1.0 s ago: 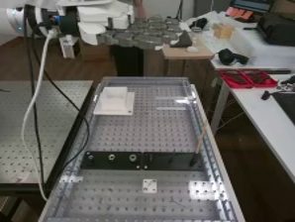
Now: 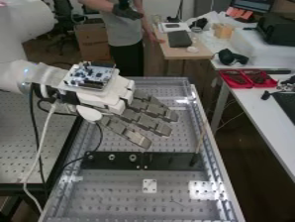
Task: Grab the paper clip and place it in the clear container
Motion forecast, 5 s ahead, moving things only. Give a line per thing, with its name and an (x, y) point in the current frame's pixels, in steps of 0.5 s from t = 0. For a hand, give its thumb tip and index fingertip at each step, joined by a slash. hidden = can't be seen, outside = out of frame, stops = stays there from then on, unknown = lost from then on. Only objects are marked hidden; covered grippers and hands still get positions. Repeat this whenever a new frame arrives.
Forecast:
five-fingered robot hand: (147, 96)/(165, 111) (148, 135)/(160, 141) (157, 156)/(168, 160) (159, 160)/(169, 165) (161, 165)/(170, 170) (162, 166)/(170, 171) (164, 167)/(171, 172) (163, 166)/(169, 171) stops
human hand, in a black glove on the left: (135, 13)/(143, 15) (141, 25)/(148, 27) (143, 32)/(150, 34) (144, 35)/(151, 37) (145, 37)/(151, 39) (145, 38)/(151, 41) (145, 39)/(151, 42) stops

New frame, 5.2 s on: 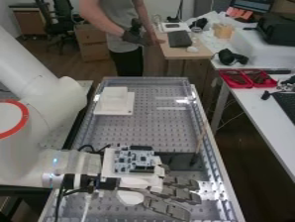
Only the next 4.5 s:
small paper clip: (170, 161) hidden hidden hidden hidden hidden hidden hidden hidden (177, 101)
five-fingered robot hand: (164, 166)/(169, 169) (163, 164)/(167, 168) (161, 137)/(167, 140) (159, 93)/(167, 94) (162, 63)/(169, 62) (171, 64)/(177, 63) (178, 78)/(184, 77) (178, 83)/(188, 82) (172, 65)/(185, 62) (164, 40)/(181, 37)
human hand, in a black glove on the left: (146, 41)/(151, 42) (145, 37)/(151, 39) (144, 26)/(150, 27) (143, 10)/(149, 9) (146, 11)/(152, 11) (150, 18)/(156, 17) (152, 22)/(158, 22) (152, 21)/(159, 21) outside outside

